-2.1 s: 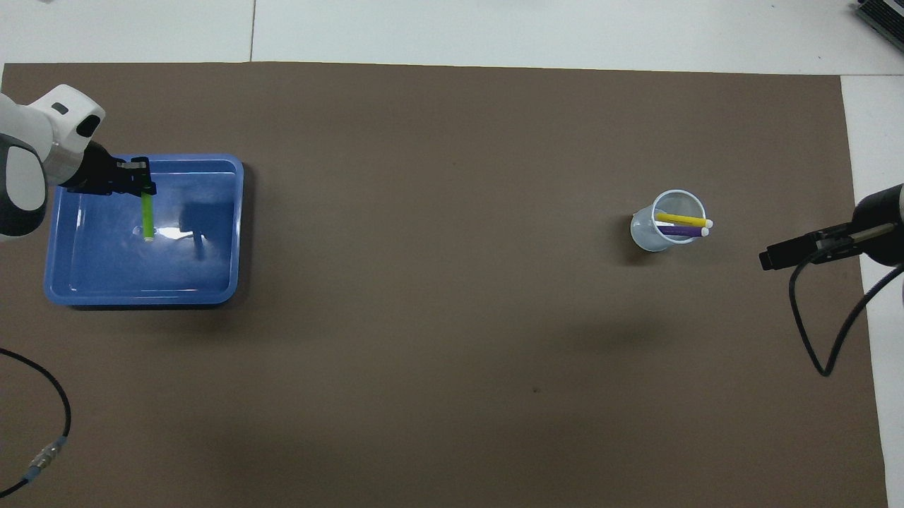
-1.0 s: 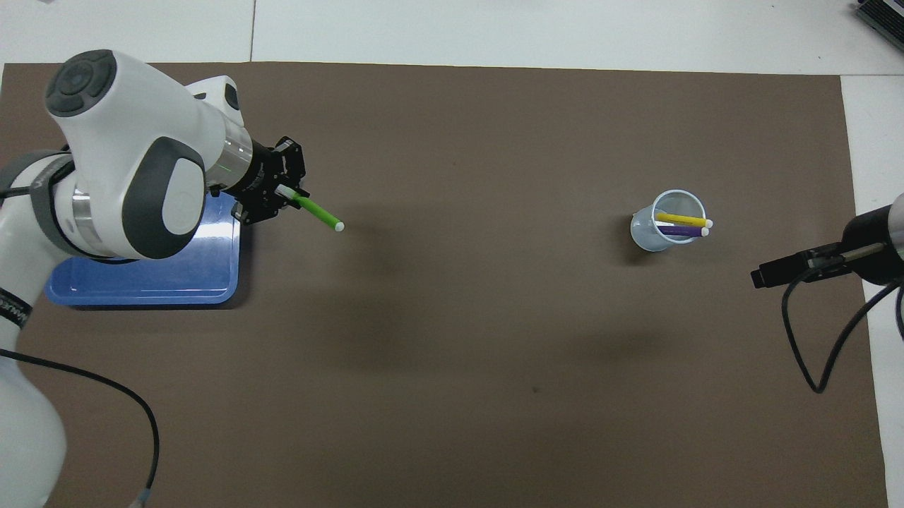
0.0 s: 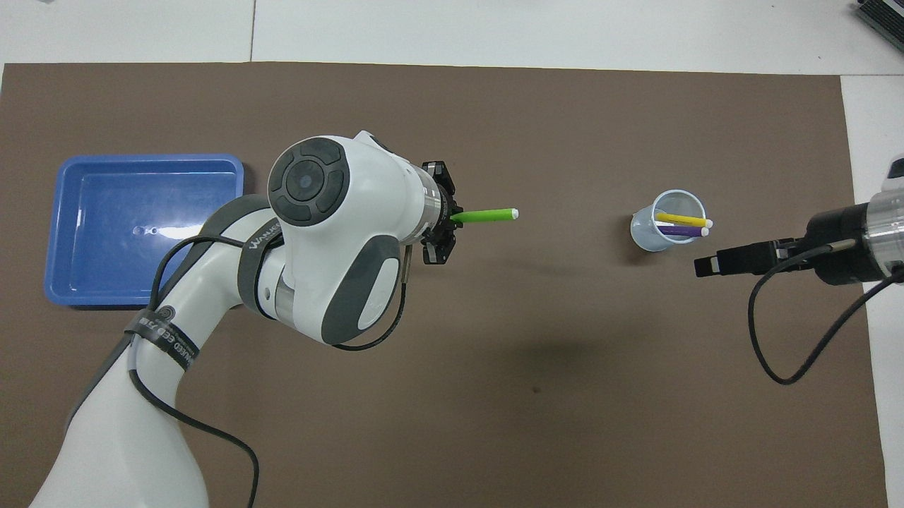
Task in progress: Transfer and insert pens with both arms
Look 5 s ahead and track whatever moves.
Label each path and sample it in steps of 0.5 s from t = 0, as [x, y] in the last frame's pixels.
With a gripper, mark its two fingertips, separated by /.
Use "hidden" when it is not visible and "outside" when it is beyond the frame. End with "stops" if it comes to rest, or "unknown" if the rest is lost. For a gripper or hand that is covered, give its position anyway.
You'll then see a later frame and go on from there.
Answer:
green pen: [482, 216] [536, 229] [579, 241] [579, 232] [578, 226] [582, 226] [589, 227] stops
robot's left gripper: [457, 210]/[458, 221] [508, 227]/[510, 238] [550, 238]/[552, 249] [554, 224]/[557, 236] [553, 224]/[556, 235] [555, 224]/[558, 235] [561, 223]/[564, 235] stops
robot's right gripper: [740, 264]/[697, 267] [660, 242]/[621, 241] [631, 230]/[593, 228] [618, 229]/[593, 227] [612, 225]/[592, 224] [608, 217]/[589, 216] [604, 215]/[590, 214] [603, 214]/[590, 213] [600, 212]/[592, 212] [597, 210]/[595, 210] [603, 206]/[594, 205]

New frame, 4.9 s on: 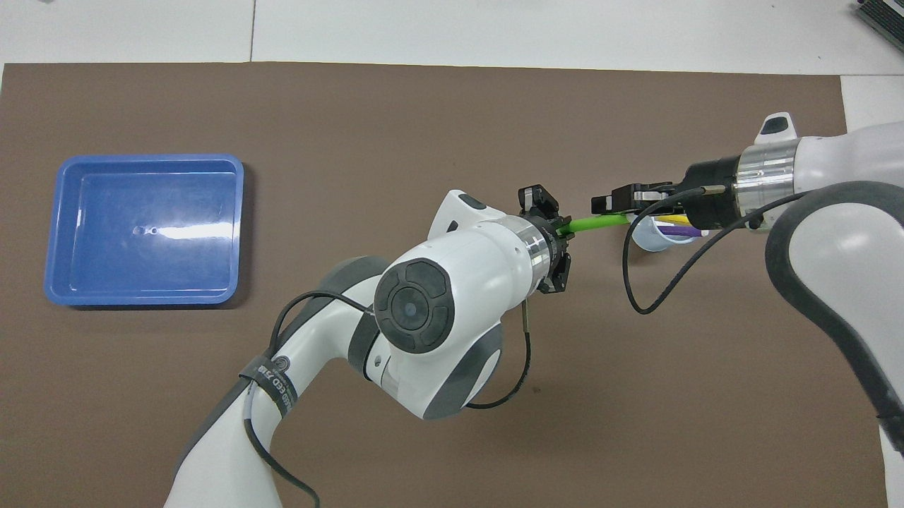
green pen: [593, 223] [588, 217] [586, 217] [586, 217] [585, 219] [611, 222] [644, 224] [677, 222] stops
robot's left gripper: [565, 219]/[568, 231] [562, 214]/[565, 226] [562, 213]/[564, 225] [561, 214]/[564, 225] [557, 206]/[563, 229] [520, 182]/[531, 218] [421, 141]/[430, 180] [346, 121]/[355, 169] [279, 105]/[285, 170] [237, 120]/[224, 186] [198, 158]/[156, 212]
robot's right gripper: [599, 207]/[594, 206] [609, 207]/[595, 206] [607, 208]/[595, 207] [603, 209]/[596, 209] [611, 208]/[602, 208] [638, 209]/[628, 211] [670, 211]/[659, 214] [711, 206]/[700, 209] [698, 206]/[687, 208] [704, 206]/[693, 208] [707, 210]/[684, 213]

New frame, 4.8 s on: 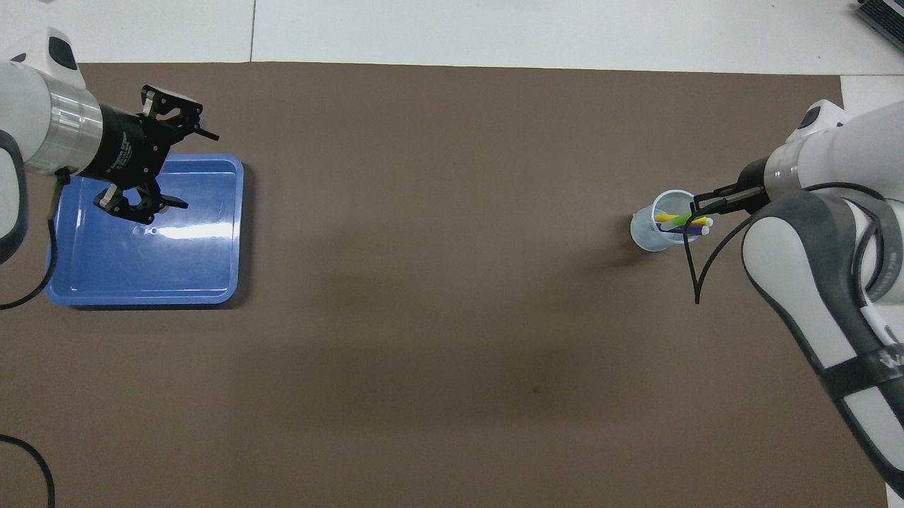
robot's left gripper: [209, 138]/[181, 200] [189, 178]/[135, 222] [172, 213]/[102, 240] [164, 235]/[87, 253] [168, 239]/[91, 257] [171, 232]/[95, 248] [176, 224]/[96, 237] stops
robot's right gripper: [705, 206]/[694, 208] [719, 209]/[676, 214] [763, 209]/[705, 216] [830, 232]/[760, 242] [826, 238]/[757, 249] [832, 242]/[763, 251] stops

